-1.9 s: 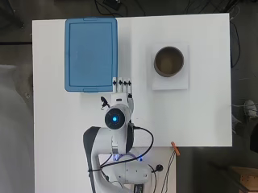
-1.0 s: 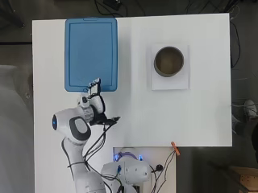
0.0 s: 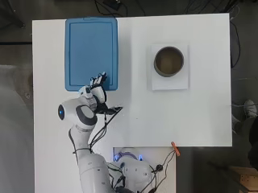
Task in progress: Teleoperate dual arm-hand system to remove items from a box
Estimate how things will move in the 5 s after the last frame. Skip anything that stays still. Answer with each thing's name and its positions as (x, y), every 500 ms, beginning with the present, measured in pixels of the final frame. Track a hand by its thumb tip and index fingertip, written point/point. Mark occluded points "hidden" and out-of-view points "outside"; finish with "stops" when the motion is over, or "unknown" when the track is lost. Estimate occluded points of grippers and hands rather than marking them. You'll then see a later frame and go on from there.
blue plastic lid: (92, 54) (90, 54) (88, 52) (86, 48) (77, 38) (90, 29) (90, 29) (90, 29) (90, 29) (90, 29) (90, 27)
white robot hand: (91, 88)/(92, 78) (91, 86)/(93, 77) (89, 83)/(91, 74) (84, 79)/(87, 68) (75, 61)/(64, 62) (77, 69)/(64, 71) (86, 79)/(83, 72) (96, 78)/(97, 67) (95, 72)/(95, 63) (95, 75)/(93, 67) (98, 72)/(99, 64)

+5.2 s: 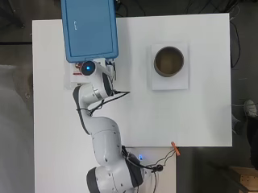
blue plastic lid: (90, 25) (101, 22) (110, 25) stops
red snack packet: (81, 66) hidden (81, 66) (82, 64) hidden hidden hidden (136, 64) (177, 76) (133, 55) (145, 57)
white robot hand: (99, 68)/(102, 59) (86, 56)/(85, 47) (77, 60)/(76, 51) (81, 64)/(85, 55) (80, 61)/(84, 50) (79, 59)/(79, 48) (80, 57)/(79, 47) (133, 65)/(137, 51) (173, 78)/(180, 71) (129, 56)/(133, 45) (141, 59)/(147, 48)
human hand: outside (253, 49)/(253, 36) outside outside (246, 48)/(246, 34) outside outside outside outside outside outside

